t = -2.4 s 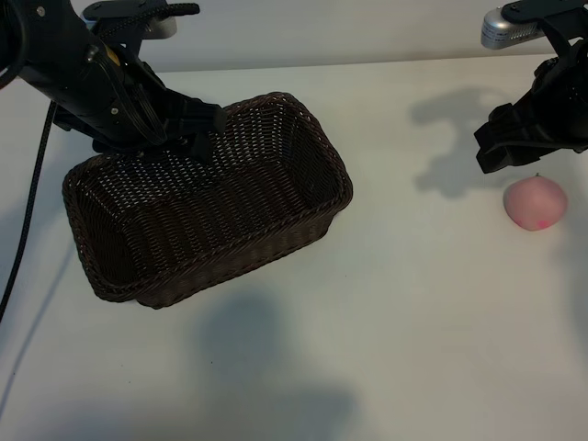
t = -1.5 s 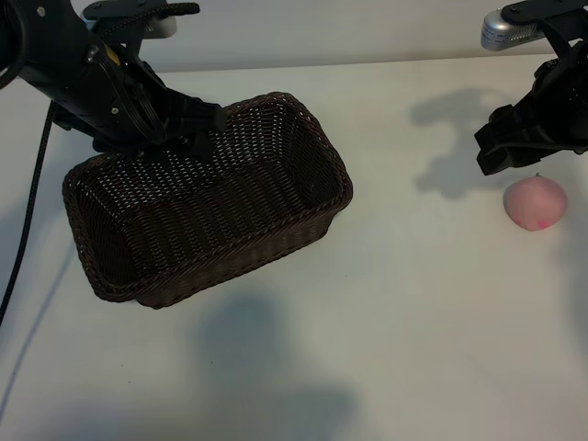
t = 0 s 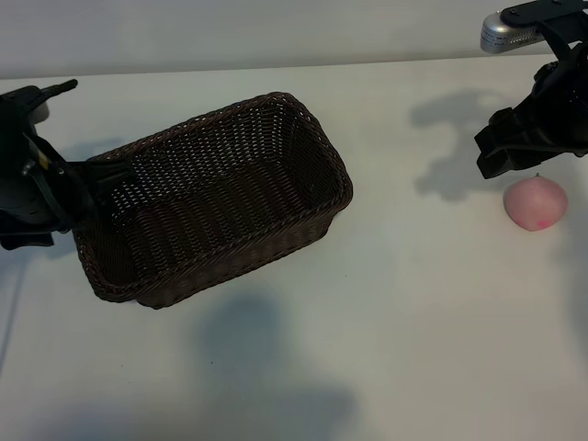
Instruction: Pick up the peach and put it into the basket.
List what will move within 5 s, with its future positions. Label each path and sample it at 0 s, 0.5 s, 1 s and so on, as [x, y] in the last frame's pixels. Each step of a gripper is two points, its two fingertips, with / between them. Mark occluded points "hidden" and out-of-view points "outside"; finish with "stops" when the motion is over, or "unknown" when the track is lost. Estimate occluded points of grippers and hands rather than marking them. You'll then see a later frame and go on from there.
dark brown wicker basket: [208, 199] [208, 199] [214, 199] [225, 198] [252, 193] [269, 184] [281, 160] [293, 136] [309, 134] [326, 150] [334, 157]
robot's left gripper: [52, 233]/[101, 215] [85, 252]/[131, 235] [100, 261]/[144, 245] [112, 257]/[136, 248] [142, 241]/[155, 235] [159, 222]/[169, 217] [161, 186]/[172, 181] [179, 141]/[190, 138] [211, 140]/[221, 139] [231, 159]/[241, 157] [234, 168]/[244, 166]

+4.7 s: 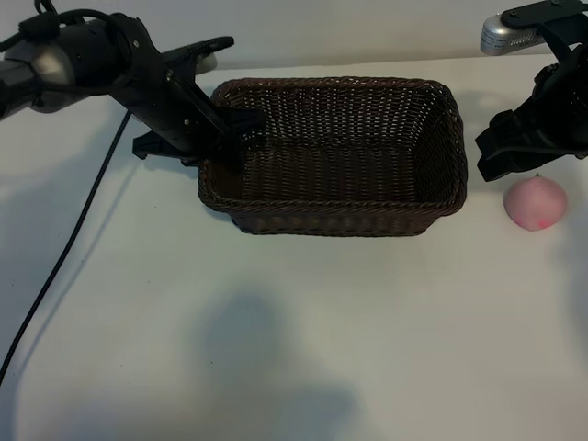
robot's left gripper: [232, 166]/[242, 164] [235, 169]/[244, 167] [224, 174]/[258, 164] [164, 136]/[215, 132] [56, 97]/[113, 96] outside outside outside outside outside outside
robot's right gripper: [487, 171]/[530, 158] [487, 171]/[530, 158] [487, 171]/[530, 158] [487, 171]/[530, 158] [487, 171]/[530, 158] [487, 171]/[530, 158] [488, 173]/[531, 160] [488, 174]/[531, 160] [488, 174]/[531, 160] [512, 159]/[559, 146] [507, 174]/[552, 166]

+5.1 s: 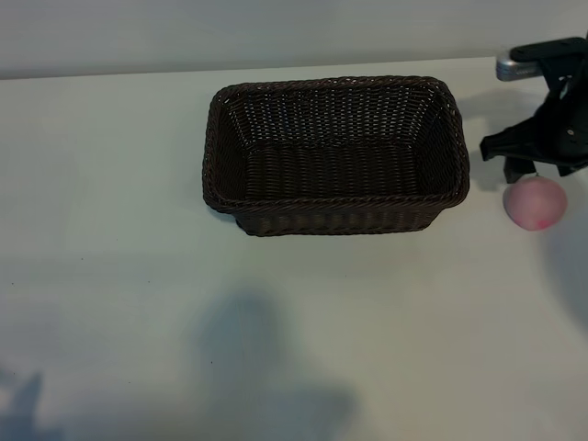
pink peach: [536, 203] [536, 202] [523, 170] [510, 138] [497, 106] [394, 133] [356, 157] [349, 175] [344, 180] stops
robot's right gripper: [511, 178]/[556, 172] [516, 206]/[555, 202] [539, 199]/[542, 199] [573, 103]/[577, 102] [497, 94]/[500, 93] [373, 125]/[376, 124] [352, 159]/[355, 158] [338, 168]/[368, 153] [355, 106]/[395, 87] [539, 26]/[586, 20] outside

